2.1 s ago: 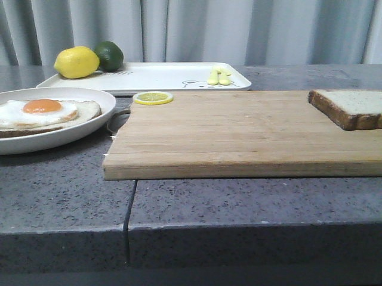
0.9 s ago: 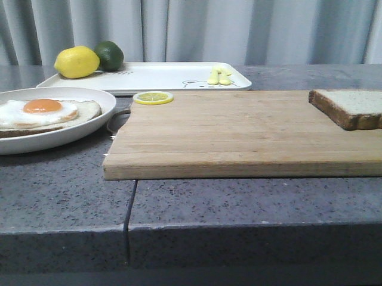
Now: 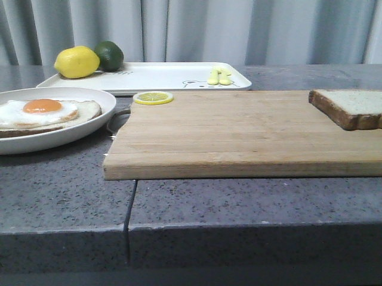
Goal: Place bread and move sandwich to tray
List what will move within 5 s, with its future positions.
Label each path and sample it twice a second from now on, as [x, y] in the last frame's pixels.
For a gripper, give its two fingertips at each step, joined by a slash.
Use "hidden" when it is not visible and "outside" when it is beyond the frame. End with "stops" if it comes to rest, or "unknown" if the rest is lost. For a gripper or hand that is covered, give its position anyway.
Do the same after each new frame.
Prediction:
top bread slice: [353, 108] [353, 108] [351, 108] [340, 51] [258, 9] [128, 12] [49, 51] [35, 83] [36, 93] [36, 96] [36, 96]
robot's right gripper: outside outside outside outside outside outside [75, 10]/[84, 21] [69, 64]/[78, 73] [69, 60]/[93, 83] [94, 34]/[119, 58] outside

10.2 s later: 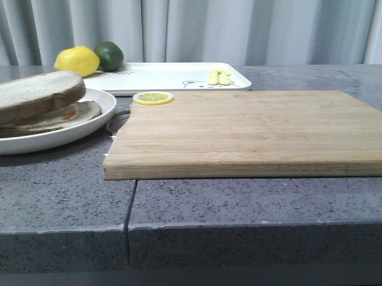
top bread slice: [36, 96] [37, 96] [38, 96] [37, 96] [42, 45] [61, 8] [85, 17] [108, 35] [128, 50] [132, 54] [133, 55]
white round plate: [45, 121] [45, 121] [45, 121] [45, 122] [52, 71] [72, 29] [95, 34] [116, 51] [134, 65] [138, 68] [139, 70]
fried egg: [37, 113] [37, 113] [37, 114] [37, 115] [46, 64] [69, 21] [94, 26] [115, 44] [134, 60] [138, 64] [138, 65]
bottom bread slice: [45, 121] [45, 121] [45, 121] [45, 122] [54, 71] [80, 27] [104, 31] [124, 48] [140, 63] [144, 67] [144, 68]
robot's left gripper: outside outside outside outside outside outside [74, 13]/[75, 12] [102, 33]/[103, 33] [110, 46]/[111, 45] [116, 50]/[117, 50] [116, 51]/[117, 51]

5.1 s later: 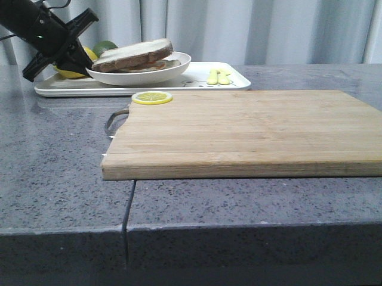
top bread slice: [133, 55] [128, 60] stops
white round plate: [138, 70] [134, 74] stops
fried egg: [138, 65] [134, 70] stops
bottom bread slice: [144, 68] [140, 73] stops
robot's left gripper: [116, 51]/[117, 50] [112, 55]/[113, 54] [112, 55]/[113, 54] [109, 57]/[117, 49] [94, 57]/[104, 48] [80, 3]/outside outside outside outside outside outside

